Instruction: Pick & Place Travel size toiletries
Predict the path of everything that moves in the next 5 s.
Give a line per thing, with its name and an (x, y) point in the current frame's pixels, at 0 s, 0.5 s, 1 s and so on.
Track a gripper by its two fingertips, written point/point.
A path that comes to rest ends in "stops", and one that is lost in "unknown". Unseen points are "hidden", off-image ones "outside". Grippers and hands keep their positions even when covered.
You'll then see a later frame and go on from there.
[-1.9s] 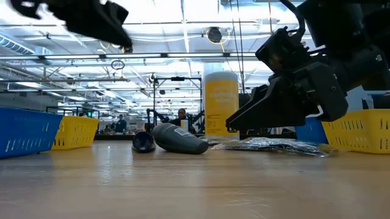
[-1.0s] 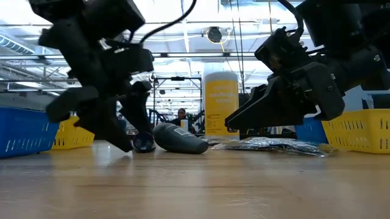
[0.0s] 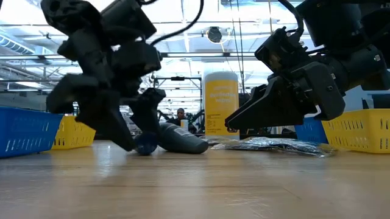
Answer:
dark blue tube: (145, 144) (129, 145) (115, 147) (110, 136) (111, 97) (94, 96) (101, 80) (67, 94) (54, 102) hidden hidden
yellow plastic basket: (66, 133) (66, 133) (66, 133) (66, 133) (66, 133) (64, 133) (64, 133) (64, 133) (52, 132) stops
robot's left gripper: (160, 144)/(133, 152) (158, 157)/(139, 162) (147, 161)/(134, 164) (144, 139)/(131, 140) (144, 83)/(134, 82) (114, 86)/(106, 87) (123, 68)/(116, 67) (82, 98)/(75, 99) (71, 110)/(64, 110) (62, 116)/(58, 118) (56, 126)/(48, 129)

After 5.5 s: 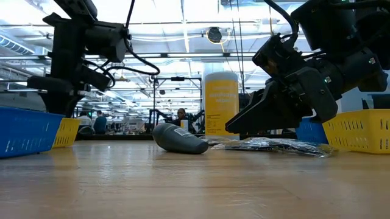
dark gray bottle: (179, 139) (179, 139) (179, 139) (179, 139) (179, 139) (185, 139) (194, 139) (245, 112) (311, 80) (328, 98) (346, 116)
yellow plastic basket: (49, 132) (65, 133) (68, 133) stops
robot's left gripper: (59, 127)/(54, 129) (72, 129)/(69, 130) (105, 98)/(103, 96) (159, 68)/(158, 66) (154, 114)/(155, 114) (162, 131)/(162, 131) (165, 124)/(162, 123) (168, 113)/(166, 112) stops
robot's right gripper: (232, 127)/(229, 125) (232, 127)/(229, 125) (239, 78)/(235, 85) (212, 107)/(213, 105) (183, 134)/(198, 129) (190, 147)/(203, 142) (189, 145)/(202, 141) (214, 135)/(218, 132) (321, 80)/(318, 77) (358, 113)/(351, 107) (350, 117)/(339, 114)

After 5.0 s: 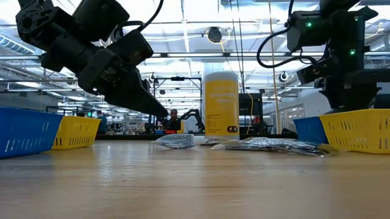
round black item in clear wrapper: (284, 146) (284, 146) (284, 146) (284, 146) (285, 147) (273, 130) (260, 113) (239, 92) (214, 145) (216, 163) (211, 161)
robot's left gripper: (169, 115)/(167, 114) (169, 115)/(167, 114) (169, 114)/(167, 114) (173, 104)/(171, 102) (171, 107)/(169, 106) (171, 108)/(168, 107) (171, 104)/(169, 103) (172, 54)/(163, 54) (192, 50)/(169, 43) (196, 100)/(164, 103) (186, 148)/(175, 150)
robot's right gripper: (350, 117)/(339, 114) (345, 115)/(335, 111) (301, 78)/(298, 83) (261, 104)/(252, 108) (276, 134)/(269, 129) (284, 147)/(279, 142) (281, 137)/(280, 137) (234, 52)/(234, 52) (220, 43)/(220, 43) (270, 109)/(255, 107) (276, 166)/(234, 133)

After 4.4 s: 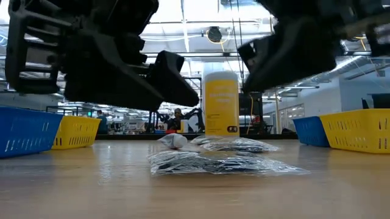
round black item in clear wrapper: (216, 163) (213, 162) (204, 154) (200, 146) (199, 131) (182, 109) (177, 91) (96, 33) (6, 87) (4, 93) (2, 97)
robot's left gripper: (197, 98)/(162, 101) (187, 137)/(172, 140) (189, 151)/(185, 152) (202, 129)/(197, 130) (202, 74)/(178, 85) (191, 80)/(171, 91) (184, 89)/(180, 91) (105, 29)/(102, 26) outside outside outside
robot's right gripper: (254, 87)/(248, 88) (282, 163)/(240, 134) (242, 157)/(219, 130) (231, 145)/(230, 143) (225, 121)/(225, 121) (211, 87)/(211, 87) (211, 77)/(210, 77) (239, 52)/(234, 53) (251, 58)/(246, 61) stops

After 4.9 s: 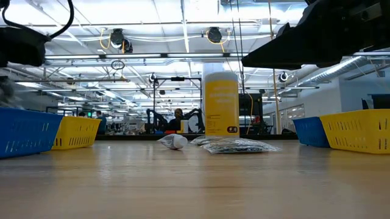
white tube in clear wrapper: (173, 141) (173, 141) (173, 141) (173, 141) (172, 141) (173, 132) (267, 85) (369, 99) hidden hidden hidden
robot's left gripper: outside (37, 80)/(29, 66) (103, 56)/(95, 48) (137, 66)/(137, 59) (138, 77)/(139, 72) (138, 79)/(138, 73) (138, 80)/(137, 74) (138, 80)/(137, 74) (141, 82)/(140, 75) (141, 79)/(140, 72) (148, 56)/(141, 45)
robot's right gripper: (251, 57)/(246, 61) (250, 58)/(246, 61) (239, 63)/(238, 68) (190, 92)/(201, 93) (170, 138)/(184, 135) (182, 137)/(184, 136) (261, 86)/(260, 85) outside outside outside (298, 6)/(286, 19)

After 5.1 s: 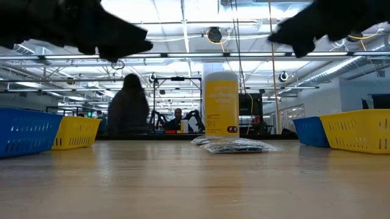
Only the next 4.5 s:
round black item in clear wrapper: (239, 145) (238, 145) (237, 145) (237, 141) (231, 132) (225, 115) (223, 95) (221, 83) (215, 80) (127, 57)
robot's left gripper: (153, 45)/(146, 34) (191, 83)/(184, 85) (216, 138)/(210, 144) (212, 149)/(212, 150) (207, 139)/(206, 140) (201, 27)/(196, 16) (213, 27)/(202, 20) (219, 70)/(216, 72) (216, 72)/(215, 73) (142, 31)/(141, 31)
robot's right gripper: (281, 19)/(272, 31) (256, 95)/(256, 108) (261, 127)/(268, 141) (244, 124)/(250, 141) (240, 128)/(240, 129) (232, 109)/(232, 109) (234, 88)/(234, 88) (234, 88)/(234, 87) (237, 83)/(236, 83) (261, 40)/(251, 48)

